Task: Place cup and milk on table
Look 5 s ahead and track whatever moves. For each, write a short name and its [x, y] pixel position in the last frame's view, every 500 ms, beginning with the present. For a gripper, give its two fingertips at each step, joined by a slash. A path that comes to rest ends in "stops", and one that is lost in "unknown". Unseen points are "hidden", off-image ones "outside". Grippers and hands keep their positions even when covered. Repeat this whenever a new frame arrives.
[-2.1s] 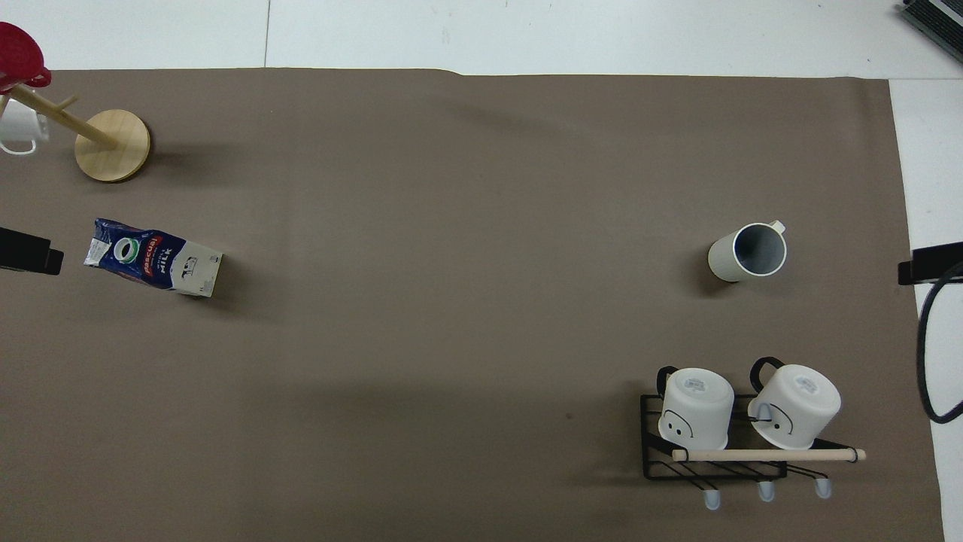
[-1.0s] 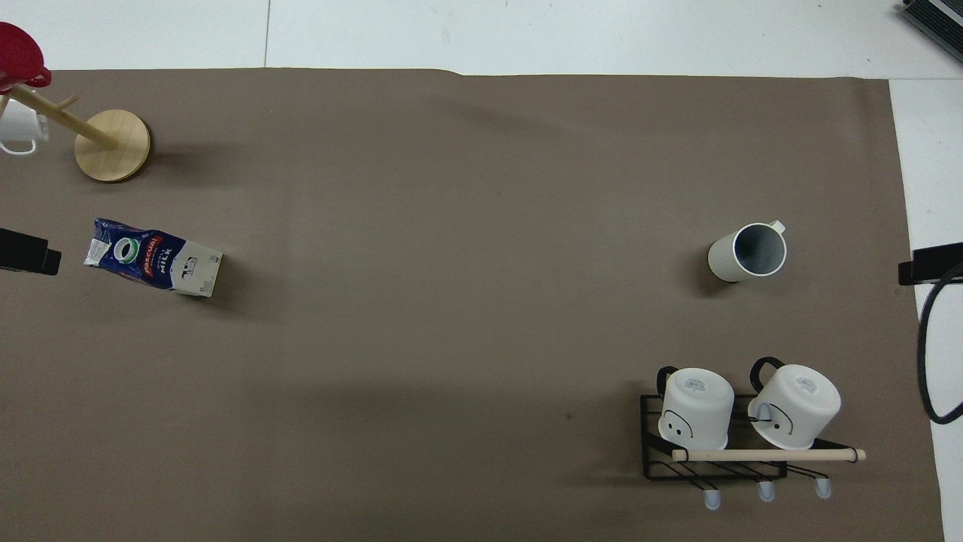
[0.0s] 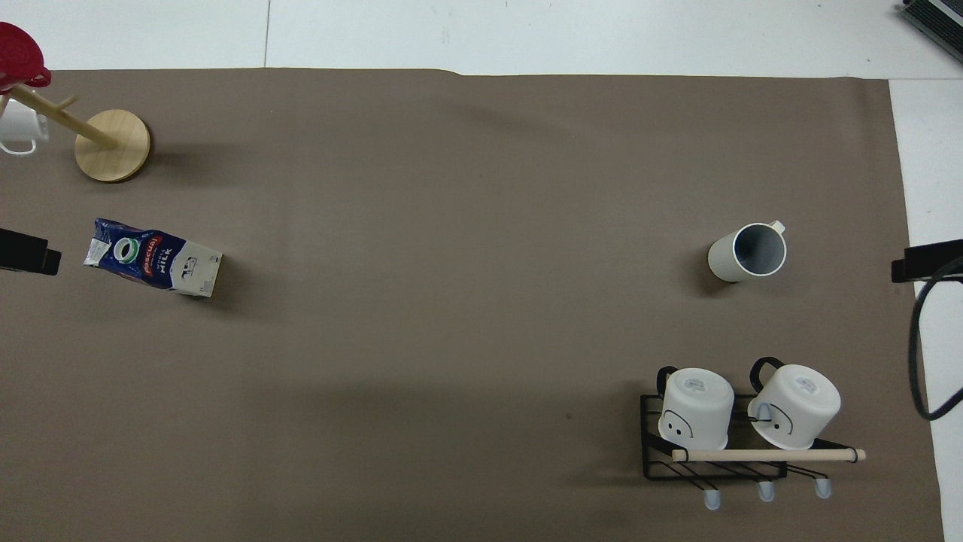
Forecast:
white cup with grey inside: [748, 251] [748, 251] [748, 251] [748, 251] [748, 251] [748, 251] [742, 242] [662, 236] [594, 251] hidden hidden
robot's right gripper: outside/[894, 266] [868, 238]/[794, 237] [783, 236]/[722, 238] [758, 253]/[702, 254] [746, 250]/[693, 249] [725, 251]/[711, 250] [712, 231]/[710, 231] [643, 226]/[640, 226] [560, 250]/[557, 250] [529, 269]/[526, 268] [512, 273]/[510, 272]

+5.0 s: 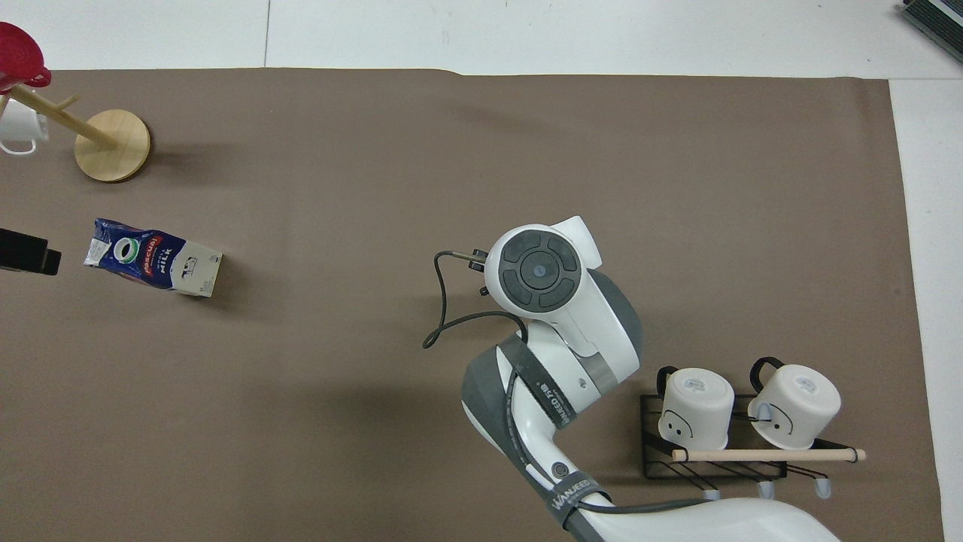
robot's left gripper: [43, 262]/outside [43, 262]/outside [43, 262]/outside [43, 262]/outside [35, 236]/outside [64, 223]/outside [110, 235]/[34, 228] [133, 236]/[62, 229] [151, 246]/[84, 239] [156, 251]/[90, 243] [147, 250]/[88, 241]
robot's right gripper: [512, 273]/[510, 272] [500, 273]/[497, 272] [500, 278]/[496, 276] [521, 283]/[477, 267] [564, 261]/[506, 245] [670, 267]/[603, 261] [808, 271]/[734, 267] [940, 279]/[856, 271] outside/[893, 280] stops

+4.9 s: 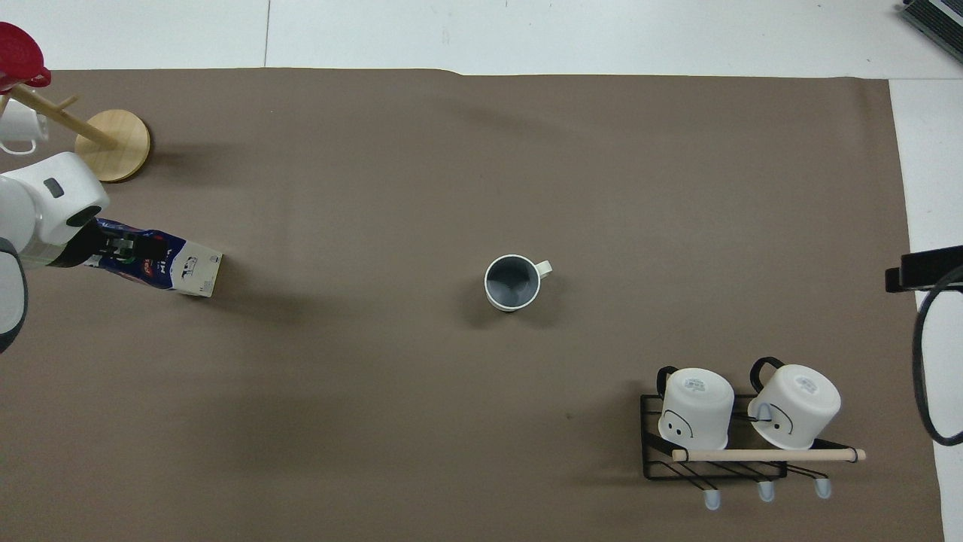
blue and white milk carton: [155, 259] [150, 254] [152, 252] [330, 282] [390, 289] [417, 273] [421, 270] stops
robot's left gripper: [148, 250]/[87, 240] [137, 244]/[106, 239] [197, 248]/[169, 244] [328, 272]/[300, 271] [398, 276]/[370, 279] [411, 262]/[385, 265] [429, 256]/[371, 262] [409, 236]/[343, 245] [273, 244]/[192, 241] [110, 251]/[20, 237] [70, 245]/outside
robot's right gripper: outside/[894, 280] outside/[934, 278] outside/[926, 281] stops

